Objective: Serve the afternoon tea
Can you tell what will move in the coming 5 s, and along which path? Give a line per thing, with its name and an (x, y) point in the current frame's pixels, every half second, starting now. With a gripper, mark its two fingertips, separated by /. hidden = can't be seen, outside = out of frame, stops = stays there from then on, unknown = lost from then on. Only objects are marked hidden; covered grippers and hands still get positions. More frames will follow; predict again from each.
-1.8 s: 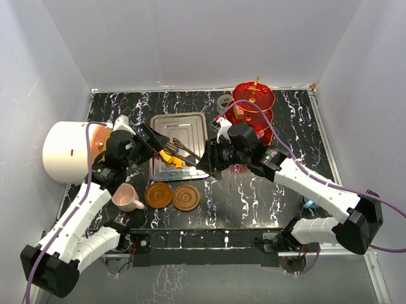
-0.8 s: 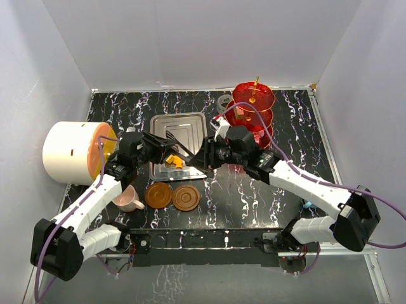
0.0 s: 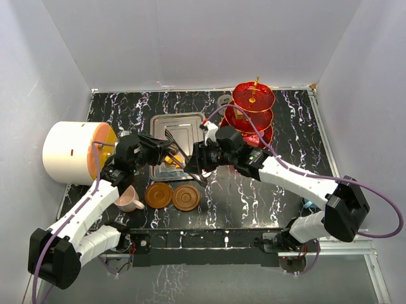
metal tongs: (184, 158) (187, 158) (185, 157) (183, 157) (183, 157) (183, 156) (184, 154) (188, 151) (190, 154) (186, 159) (185, 163)
robot's left gripper: (170, 148)/(171, 142) (170, 148)/(171, 142) (169, 150)/(171, 145) (169, 149)/(170, 145) (168, 150)/(170, 145) (168, 149)/(170, 145) (168, 149)/(171, 144) (157, 156)/(169, 140) (125, 145)/(148, 136) (116, 159)/(140, 151) (114, 158)/(138, 150)
robot's right gripper: (184, 170)/(191, 167) (180, 178)/(191, 173) (178, 174)/(189, 168) (176, 177)/(189, 170) (175, 173)/(193, 167) (175, 173)/(189, 168) (177, 170)/(184, 167) (186, 167)/(193, 165) (189, 168)/(197, 166) (182, 164)/(190, 162) (183, 181)/(190, 177)

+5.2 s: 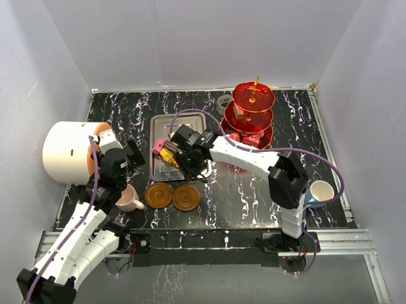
metal tongs: (186, 163) (187, 161) (195, 156) (203, 148) (187, 151) (176, 158) (180, 161) (185, 159) (184, 150) (180, 152) (181, 160)
pink cake slice: (159, 145) (159, 145) (160, 146) (161, 146) (161, 146) (161, 146) (164, 146) (167, 146) stops
yellow cake slice: (166, 155) (167, 153) (178, 147) (193, 139) (193, 139) hidden hidden hidden hidden hidden hidden
chocolate cake slice: (171, 147) (171, 146) (181, 140) (195, 132) (195, 132) hidden hidden hidden hidden hidden hidden
robot's right gripper: (187, 180)/(193, 176) (192, 177)/(198, 173) (199, 172)/(204, 170) (205, 163)/(211, 162) (179, 166)/(186, 164) (177, 170)/(182, 168) (182, 170)/(187, 169) (190, 174)/(195, 173) (183, 162)/(191, 160) (178, 167)/(188, 167) (180, 173)/(188, 173)

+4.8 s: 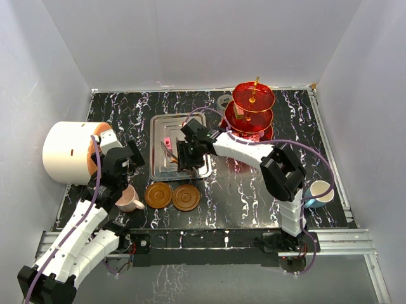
metal tongs: (180, 158) (185, 161) (208, 146) (247, 156) (261, 150) (263, 137) (261, 132) (261, 129) (262, 134) (258, 141) (244, 151)
pink cake slice: (167, 144) (171, 142) (194, 120) (239, 129) (258, 123) (263, 115) (259, 114) (256, 115) stops
robot's right gripper: (179, 171)/(188, 170) (182, 173)/(187, 172) (207, 157)/(212, 158) (242, 170)/(248, 171) (253, 160)/(259, 163) (254, 146)/(259, 148) (251, 142)/(256, 145) (252, 141)/(261, 145) (256, 144)/(264, 147) (254, 155)/(261, 158) (244, 162)/(249, 165)

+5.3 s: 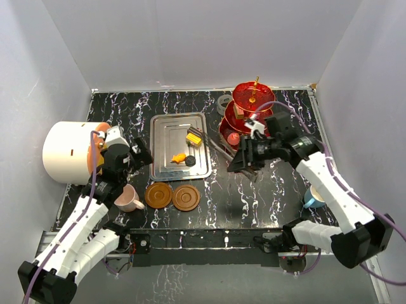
metal tongs: (231, 156) (216, 154) (202, 152) (187, 150) (187, 151) (188, 152) (191, 151) (195, 148) (199, 146) (202, 146) (203, 151)
robot's left gripper: (128, 157)/(150, 150) (172, 144)/(181, 130) (182, 144)/(185, 136) (180, 144)/(182, 140) (180, 144)/(181, 141) (180, 144)/(181, 141) (173, 156)/(182, 140) (141, 152)/(160, 142) (125, 160)/(149, 155) stops
robot's right gripper: (228, 169)/(234, 170) (200, 162)/(206, 162) (188, 163)/(194, 163) (184, 167)/(192, 166) (181, 168)/(194, 164) (181, 167)/(192, 164) (186, 164)/(194, 162) (199, 160)/(208, 158) (200, 155)/(208, 152) (206, 160)/(214, 155) (209, 164)/(216, 158)

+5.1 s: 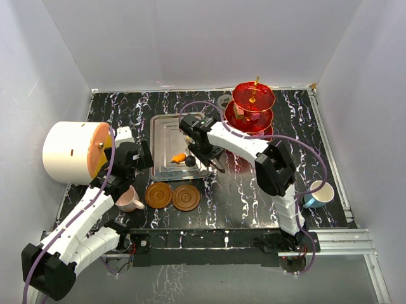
metal tongs: (204, 153) (200, 153) (198, 146) (199, 146) (200, 149) (199, 153) (201, 158) (200, 158) (195, 152) stops
yellow cake slice: (191, 141) (188, 142) (186, 145) (186, 145) (186, 145) (186, 146) hidden hidden hidden (181, 144) hidden
robot's right gripper: (210, 165)/(217, 159) (207, 168)/(213, 162) (201, 158)/(208, 152) (204, 160)/(211, 154) (206, 162)/(213, 155) (209, 164)/(215, 156) (211, 170)/(216, 161) (209, 168)/(213, 160) (201, 160)/(204, 155) (201, 160)/(206, 154) (204, 164)/(209, 157)

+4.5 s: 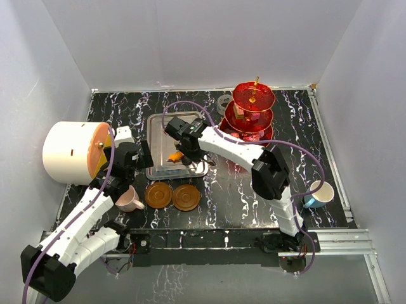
metal tongs: (194, 149) (196, 151) (195, 152) (197, 152) (195, 154) (194, 153) (196, 147) (184, 146) (185, 155) (186, 158) (188, 160)
robot's right gripper: (201, 160)/(206, 154) (204, 164)/(209, 157) (204, 163)/(208, 156) (205, 163)/(210, 156) (200, 166)/(205, 161) (191, 168)/(198, 167) (195, 161)/(203, 160) (185, 159)/(193, 155) (189, 170)/(195, 164) (194, 170)/(200, 163) (196, 172)/(202, 165)

